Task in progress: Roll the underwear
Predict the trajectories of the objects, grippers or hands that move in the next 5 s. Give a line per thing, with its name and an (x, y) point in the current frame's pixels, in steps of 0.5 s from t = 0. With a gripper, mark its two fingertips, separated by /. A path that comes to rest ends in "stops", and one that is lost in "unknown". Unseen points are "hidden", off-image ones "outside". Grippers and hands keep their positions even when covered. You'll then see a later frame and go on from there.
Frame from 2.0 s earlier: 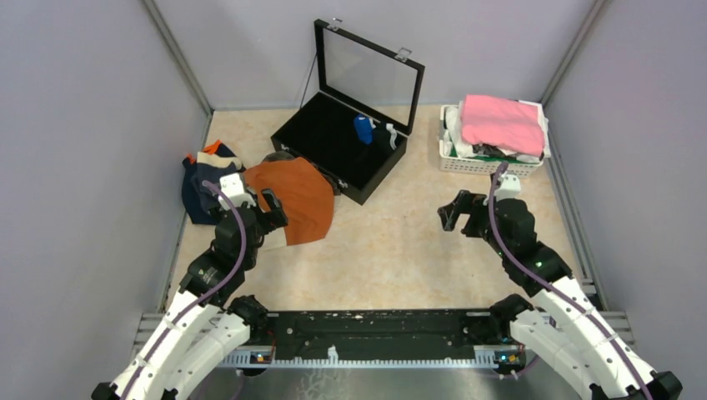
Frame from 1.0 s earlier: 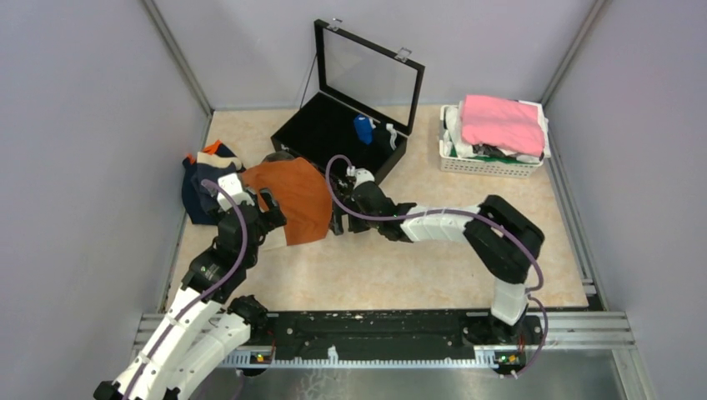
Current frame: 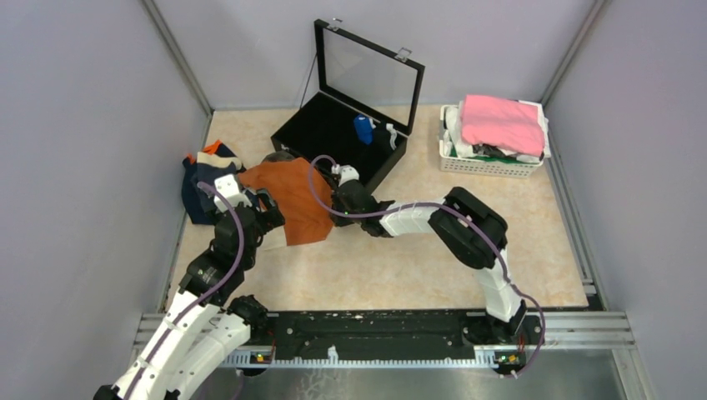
orange underwear with cream waistband: (287, 202) (336, 219) (405, 205) (416, 211) (409, 232) (409, 241) (409, 242) (409, 242) (413, 240) (424, 243) (439, 253)
robot's left gripper: (241, 213)/(273, 201) (242, 213)/(274, 202) (244, 212)/(277, 202) (244, 212)/(277, 202) (250, 212)/(282, 202) (268, 209)/(299, 202) (278, 213)/(308, 207) (283, 214)/(312, 209) (302, 217)/(330, 214) (349, 210)/(375, 215) (373, 215)/(398, 223)
robot's right gripper: (329, 216)/(330, 216) (368, 208)/(368, 208) (430, 174)/(430, 174) (418, 174)/(418, 174) (418, 241)/(440, 232) (441, 215)/(463, 220) (405, 212)/(421, 213) (399, 215)/(405, 214) (434, 214)/(434, 214) (469, 231)/(469, 232) (477, 231)/(486, 236)

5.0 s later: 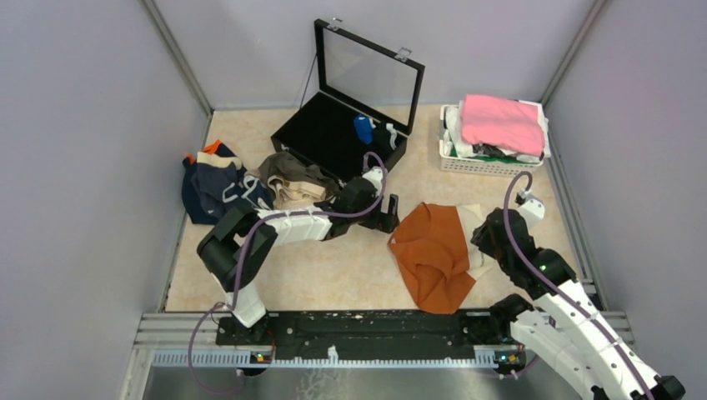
orange underwear with cream waistband: (439, 253) (439, 253) (439, 253) (435, 257) (430, 264) (415, 263) stops
robot's left gripper: (373, 214)/(398, 222) (380, 221)/(404, 232) (350, 235)/(376, 242) (329, 218)/(359, 221) (303, 210)/(336, 210) (284, 212)/(317, 207) (306, 217)/(338, 215) (352, 209)/(380, 212) (374, 208)/(397, 213) (374, 210)/(392, 214) (379, 209)/(385, 210)
robot's right gripper: (477, 231)/(486, 236) (458, 226)/(466, 229) (437, 223)/(442, 225) (429, 210)/(433, 211) (383, 225)/(389, 223) (359, 268)/(367, 262) (438, 155)/(470, 163) (531, 115)/(558, 133) (525, 124)/(553, 137) (533, 129)/(560, 139) (518, 145)/(546, 155)

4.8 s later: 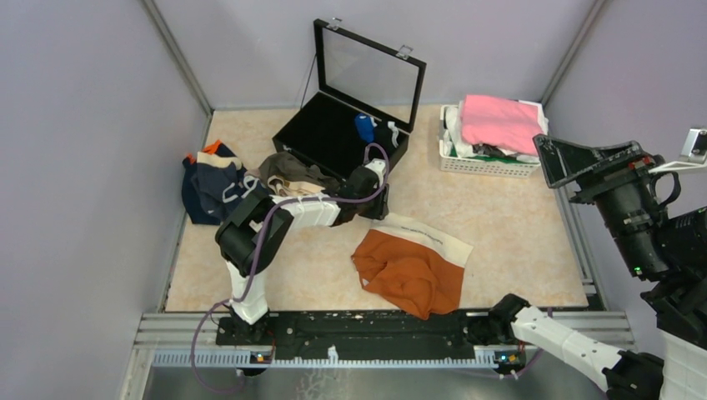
orange underwear with cream waistband: (413, 263) (413, 263) (401, 266) (396, 265) (394, 264) (394, 264) (394, 264) (394, 264) (395, 259) (396, 243) (396, 232)
robot's left gripper: (377, 209)/(387, 212) (384, 211)/(384, 211) (356, 220)/(356, 220) (342, 222)/(342, 222) (344, 219)/(347, 219) (338, 222)/(347, 223) (341, 225)/(351, 226) (346, 226)/(348, 226) (348, 223)/(348, 223) (351, 200)/(351, 200) (341, 198)/(341, 198)
robot's right gripper: (536, 132)/(563, 141) (459, 197)/(490, 209) (434, 249)/(465, 261) (436, 237)/(461, 243) (433, 230)/(452, 234) (430, 223)/(439, 225) (434, 232)/(445, 234) (436, 231)/(436, 231) (441, 233)/(442, 233) (451, 215)/(451, 215) (454, 212)/(454, 212)

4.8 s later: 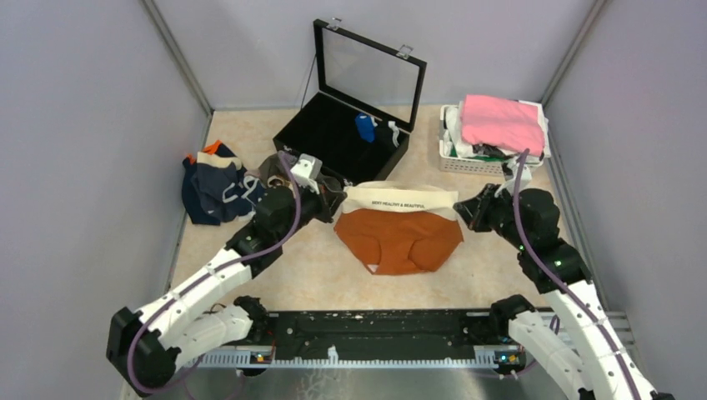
orange underwear with cream waistband: (399, 227) (389, 244) (387, 253) (397, 250) (407, 247) stops
robot's left gripper: (345, 193)/(345, 193) (323, 208)/(323, 208) (359, 205)/(359, 205) (392, 179)/(394, 180) (383, 181)/(400, 189) (374, 229)/(391, 238) (373, 231)/(390, 240) (391, 246)/(408, 260) (436, 285)/(450, 304) (443, 289)/(456, 308) (443, 289)/(453, 302)
robot's right gripper: (456, 204)/(456, 204) (448, 231)/(449, 231) (460, 249)/(460, 249) (469, 237)/(469, 237) (471, 240)/(472, 240) (464, 242)/(477, 251) (467, 237)/(475, 244) (472, 240)/(473, 241) (470, 251)/(470, 252) stops

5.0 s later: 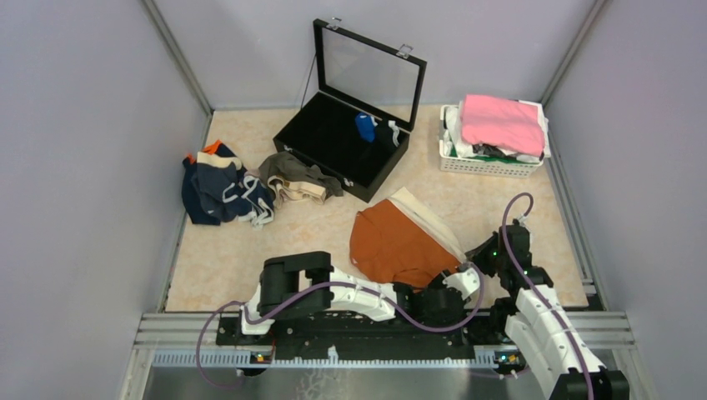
robot's left gripper: (443, 289)/(453, 301) (445, 291)/(445, 291) (438, 296)/(438, 296) (440, 291)/(440, 291) (428, 279)/(428, 279) (412, 247)/(412, 247) (388, 238)/(388, 238) (380, 225)/(380, 225) (377, 220)/(377, 220) (358, 219)/(367, 223) (364, 210)/(374, 214)
robot's right gripper: (467, 254)/(467, 255) (467, 255)/(467, 255) (470, 250)/(470, 250) (473, 249)/(473, 250) (474, 241)/(475, 241) (454, 220)/(454, 220) (435, 200)/(436, 200) (427, 191)/(427, 191) (423, 193)/(423, 193) (417, 185)/(424, 187) (426, 183)/(429, 184)

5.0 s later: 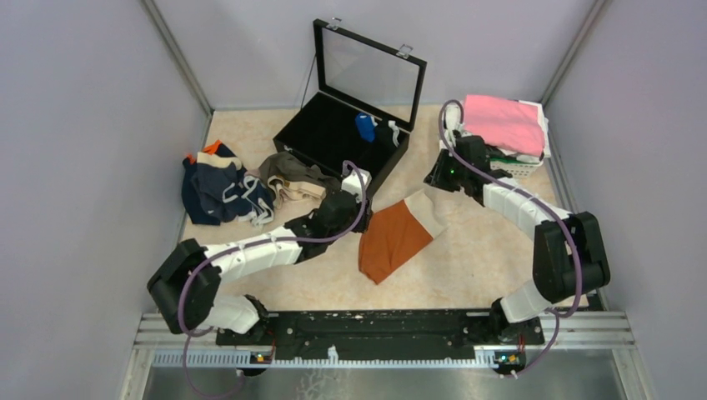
robot's left gripper: (361, 209)/(372, 213) (377, 231)/(380, 232) (374, 235)/(374, 235) (378, 231)/(384, 235) (387, 278)/(389, 279) (382, 278)/(383, 279) (375, 280)/(376, 281) (378, 274)/(380, 275) (382, 256)/(386, 258) (374, 248)/(381, 251) (354, 217)/(371, 221)
robot's right gripper: (425, 181)/(430, 182) (432, 217)/(432, 217) (446, 221)/(446, 221) (441, 215)/(442, 215) (437, 232)/(438, 232) (439, 233)/(440, 233) (444, 228)/(445, 228) (446, 223)/(446, 223) (448, 223)/(453, 224) (438, 223)/(443, 223) (425, 221)/(429, 222)

